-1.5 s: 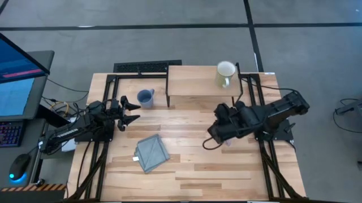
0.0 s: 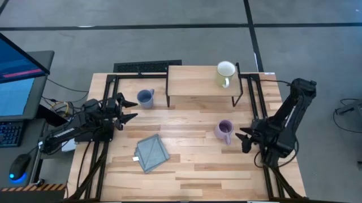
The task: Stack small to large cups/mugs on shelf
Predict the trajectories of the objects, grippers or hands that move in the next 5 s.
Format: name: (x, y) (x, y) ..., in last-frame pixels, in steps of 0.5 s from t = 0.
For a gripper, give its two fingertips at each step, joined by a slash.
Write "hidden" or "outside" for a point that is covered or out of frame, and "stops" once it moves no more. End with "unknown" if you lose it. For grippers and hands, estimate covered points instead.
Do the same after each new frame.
robot's right gripper: (235, 134)/(240, 129) (233, 145)/(237, 139) (232, 148)/(235, 142) (231, 148)/(235, 143) (225, 142)/(230, 137) (224, 139)/(229, 135) (226, 137)/(229, 135) (228, 133)/(230, 132) stops

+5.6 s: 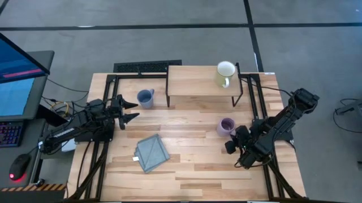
purple mug: (226, 128) (227, 128) (225, 128) (217, 124) (211, 113) (207, 104) (204, 95) (204, 87) (203, 80) (200, 78) (199, 77)
robot's right gripper: (230, 135)/(232, 133) (231, 134)/(233, 133) (229, 135)/(231, 134) (222, 130)/(224, 129) (215, 121)/(217, 120) (211, 110)/(213, 109) (207, 104)/(209, 103) (207, 93)/(209, 92) (206, 88)/(208, 87) (204, 84)/(206, 84) (198, 83)/(200, 83)

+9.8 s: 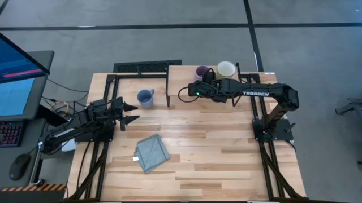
robot's right gripper: (200, 85)/(205, 85) (199, 86)/(205, 86) (199, 86)/(205, 86) (199, 87)/(205, 87) (200, 89)/(207, 88) (203, 95)/(210, 94) (202, 114)/(209, 111) (207, 112)/(211, 105) (218, 103)/(222, 96) (221, 111)/(225, 104) (223, 122)/(226, 115)

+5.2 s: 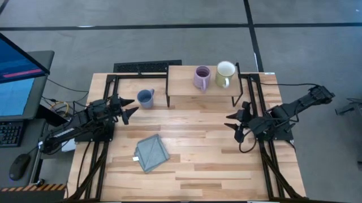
robot's left gripper: (135, 100)/(139, 107) (129, 94)/(135, 99) (128, 93)/(134, 98) (131, 90)/(137, 94) (136, 86)/(142, 92) (142, 81)/(148, 86) (145, 80)/(151, 86) (145, 77)/(151, 82) (144, 77)/(151, 82) (142, 82)/(148, 87) (145, 82)/(150, 87)

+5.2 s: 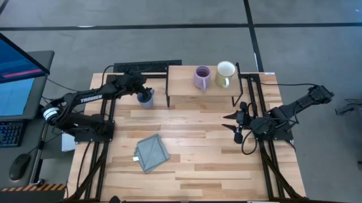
blue mug: (146, 99) (145, 99) (144, 99) (140, 101) (136, 104) (132, 106) (129, 109) (127, 112) stops
robot's left gripper: (146, 82)/(152, 88) (151, 82)/(156, 88) (150, 82)/(155, 88) (145, 82)/(151, 88) (139, 85)/(145, 90) (133, 88)/(138, 92) (124, 92)/(128, 95) (118, 94)/(122, 97) (116, 84)/(120, 88) (113, 88)/(117, 93) (110, 101)/(114, 106)

